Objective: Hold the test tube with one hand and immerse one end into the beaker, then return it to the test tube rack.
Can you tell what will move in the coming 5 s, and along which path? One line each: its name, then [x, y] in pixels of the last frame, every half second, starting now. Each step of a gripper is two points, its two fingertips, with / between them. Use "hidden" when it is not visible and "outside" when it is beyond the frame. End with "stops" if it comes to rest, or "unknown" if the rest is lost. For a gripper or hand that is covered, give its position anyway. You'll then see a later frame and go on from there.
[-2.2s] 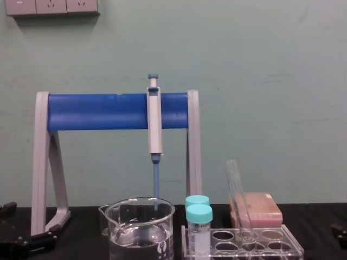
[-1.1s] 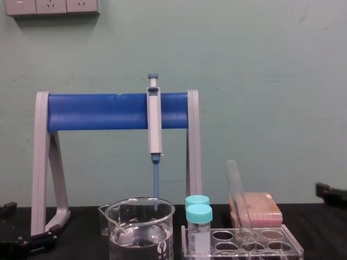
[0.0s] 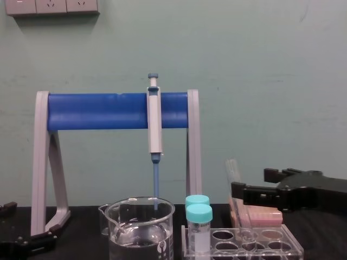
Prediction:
glass test tube: [242, 214] [242, 214] [242, 214] [242, 214] [242, 214] [243, 214] [244, 213] [247, 198] [255, 166] [262, 135] [267, 116]
right black gripper: [233, 190]/[266, 175] [219, 194]/[250, 179] [215, 198]/[246, 183] [214, 199]/[244, 183] [219, 196]/[240, 184] [224, 193]/[236, 187] [227, 189]/[237, 185] [232, 172]/[242, 167] [241, 138]/[252, 134] [250, 104]/[261, 101] [256, 83]/[268, 81]

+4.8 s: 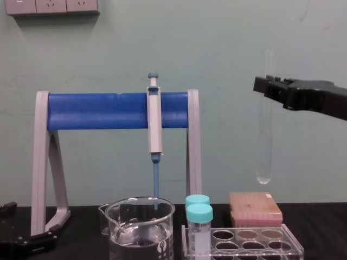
glass test tube: [266, 116] [268, 115] [270, 116] [269, 118] [268, 119] [266, 120] [219, 110] [166, 107] [142, 135] [136, 165] [134, 176]
right black gripper: [255, 84]/[267, 81] [257, 83]/[269, 80] [259, 83]/[271, 81] [258, 85]/[270, 82] [257, 86]/[269, 84] [255, 87]/[267, 84] [208, 76]/[219, 73] [155, 71]/[166, 68] [129, 100]/[141, 97] [121, 132]/[133, 129] [120, 144]/[131, 140]

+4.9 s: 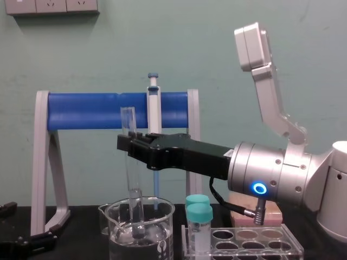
glass test tube: [133, 174] [138, 182] [141, 185] [142, 190] stops
right black gripper: [119, 142]/[130, 139] [123, 149]/[134, 145] [126, 152]/[138, 148] [127, 157]/[138, 153] [127, 158]/[138, 154] stops

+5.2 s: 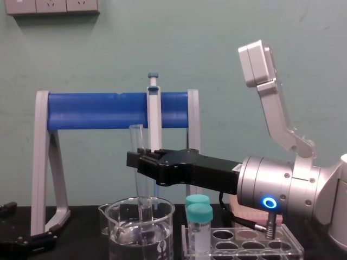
glass test tube: [143, 192] [144, 193] [144, 193] [143, 188] [148, 155] [171, 120] [210, 130] [249, 140] [251, 162] [253, 184] [255, 193]
right black gripper: [128, 159]/[139, 155] [128, 160]/[139, 156] [128, 159]/[139, 155] [129, 154]/[140, 151] [135, 121]/[146, 118] [159, 86]/[171, 83] [199, 95]/[211, 93] [239, 105]/[250, 102] [239, 127]/[251, 124] [240, 149]/[251, 146] [241, 160]/[252, 157]

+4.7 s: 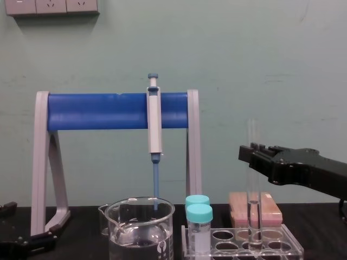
glass test tube: [254, 187] [255, 198] [253, 204] [251, 204] [250, 203] [250, 207] [251, 212] [251, 212] [247, 214] [241, 216] [241, 216]
right black gripper: [241, 153]/[252, 149] [241, 165]/[252, 162] [239, 172]/[250, 169] [237, 173]/[248, 169] [236, 172]/[247, 168] [236, 178]/[247, 174] [237, 186]/[247, 182] [237, 186]/[247, 182] [233, 188]/[250, 181] [227, 189]/[255, 178] [248, 181]/[280, 170]

